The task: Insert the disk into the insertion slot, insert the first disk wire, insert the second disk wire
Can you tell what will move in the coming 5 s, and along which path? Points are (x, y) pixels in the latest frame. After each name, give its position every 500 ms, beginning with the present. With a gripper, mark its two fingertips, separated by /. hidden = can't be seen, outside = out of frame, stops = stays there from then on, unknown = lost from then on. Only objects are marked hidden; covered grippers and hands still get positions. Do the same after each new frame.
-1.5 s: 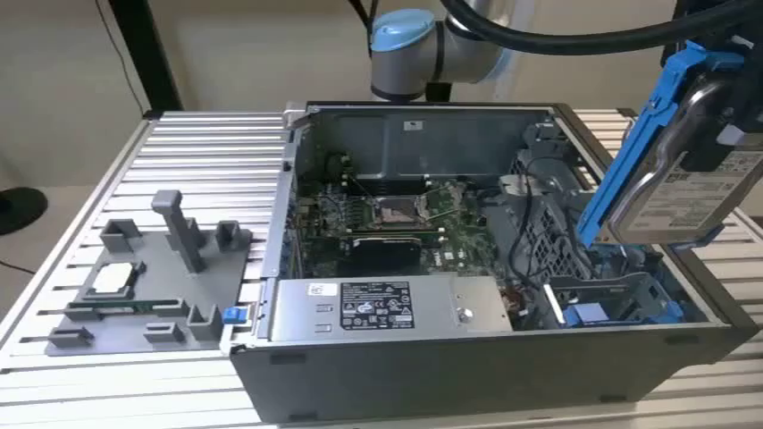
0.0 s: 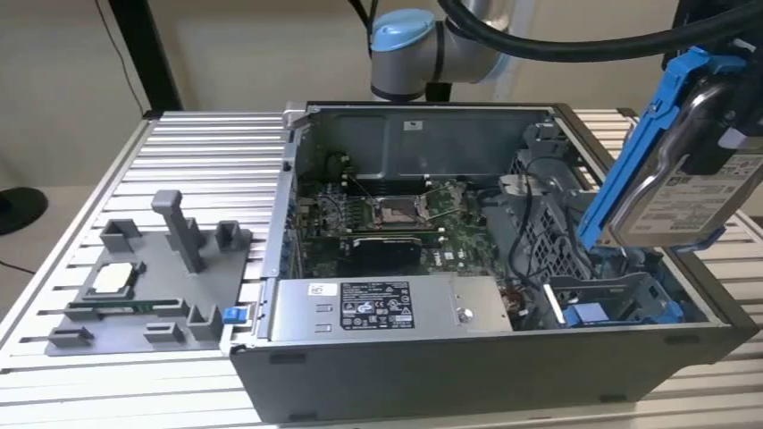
hard disk in blue caddy: (695, 158) (691, 168) (688, 178) (684, 188) (681, 198) (673, 205) (666, 211) (661, 217) (657, 223) (652, 228) (647, 233)
gripper: (681, 156)/(681, 156) (685, 165)/(685, 165) (685, 176)/(685, 176) (678, 186)/(678, 186) (672, 196)/(672, 196) (664, 202)/(664, 202) (657, 208)/(657, 208) (653, 214)/(653, 214) (649, 219)/(649, 219) (643, 226)/(643, 226) (638, 230)/(638, 230)

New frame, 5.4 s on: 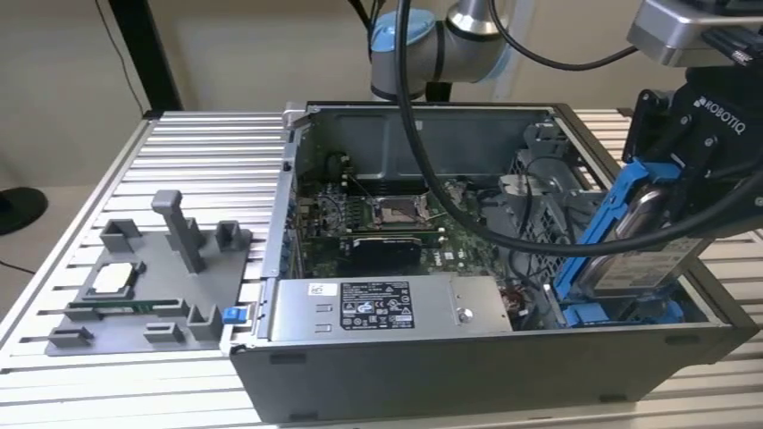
hard disk in blue caddy: (643, 237) (637, 243) (632, 249) (622, 264) (590, 314) (584, 324) stops
gripper: (635, 232)/(635, 232) (630, 236)/(630, 236) (625, 243)/(625, 243) (621, 248)/(621, 248) (606, 205)/(657, 280) (611, 196)/(664, 271) (613, 191)/(667, 265) (612, 186)/(665, 258) (610, 182)/(662, 251) stops

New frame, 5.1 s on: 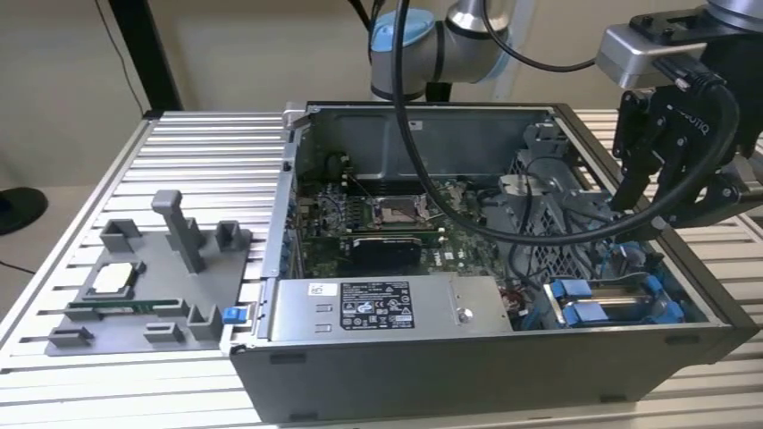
gripper: (612, 181)/(665, 248) (613, 181)/(666, 248) (613, 181)/(667, 248) (613, 181)/(667, 248) (613, 181)/(667, 248) (610, 183)/(663, 249) (609, 187)/(663, 250) (611, 191)/(668, 254) (609, 191)/(666, 253) (608, 191)/(665, 253) (628, 230)/(628, 230)

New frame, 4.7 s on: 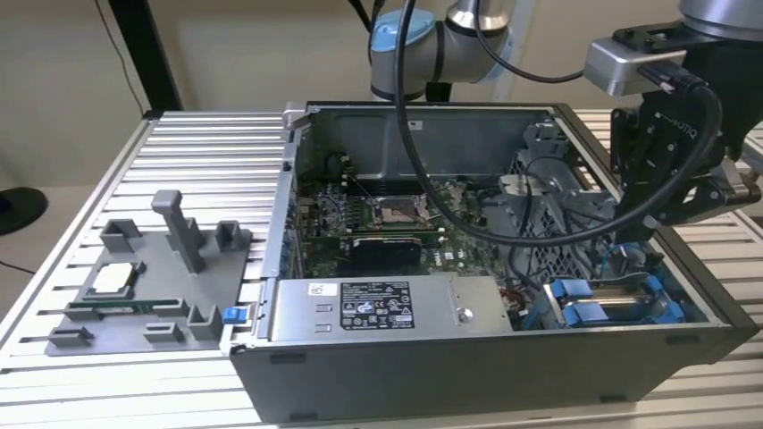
gripper: (608, 191)/(665, 253) (628, 229)/(628, 229) (626, 228)/(626, 228) (627, 228)/(627, 228) (627, 228)/(627, 228) (634, 234)/(634, 234) (638, 242)/(638, 242) (637, 250)/(637, 250) (636, 244)/(636, 244) (650, 253)/(650, 253) (649, 259)/(649, 259)

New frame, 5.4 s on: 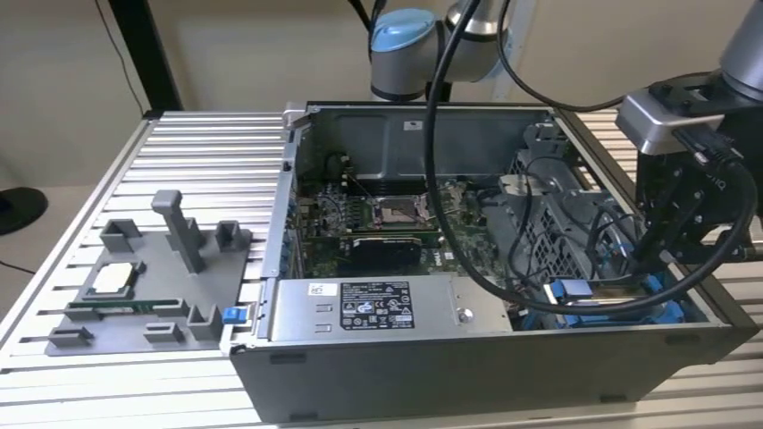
gripper: (646, 260)/(646, 260) (646, 260)/(646, 260) (642, 261)/(642, 261) (639, 263)/(639, 263) (637, 263)/(637, 263) (637, 263)/(637, 263) (636, 261)/(636, 261) (636, 264)/(636, 264) (634, 269)/(634, 269) stops

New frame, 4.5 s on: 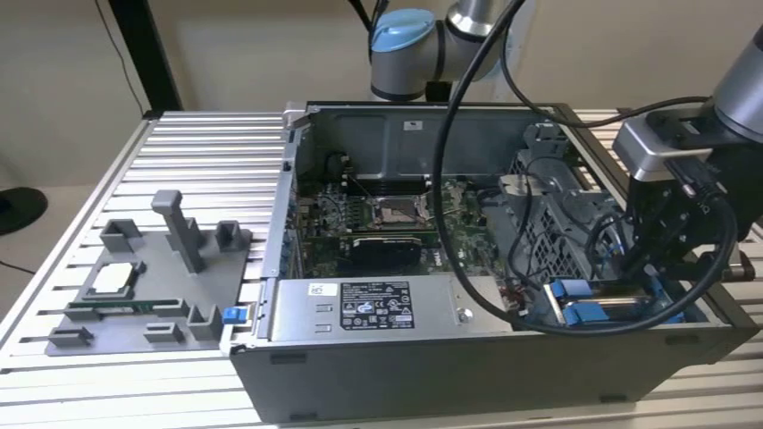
gripper: (632, 271)/(632, 271) (630, 272)/(630, 272) (628, 275)/(628, 275) (626, 278)/(626, 278) (624, 280)/(624, 280) (634, 268)/(634, 268) (646, 253)/(646, 253) (658, 248)/(658, 248) (670, 246)/(670, 246) (652, 207)/(706, 278) (649, 210)/(701, 281)

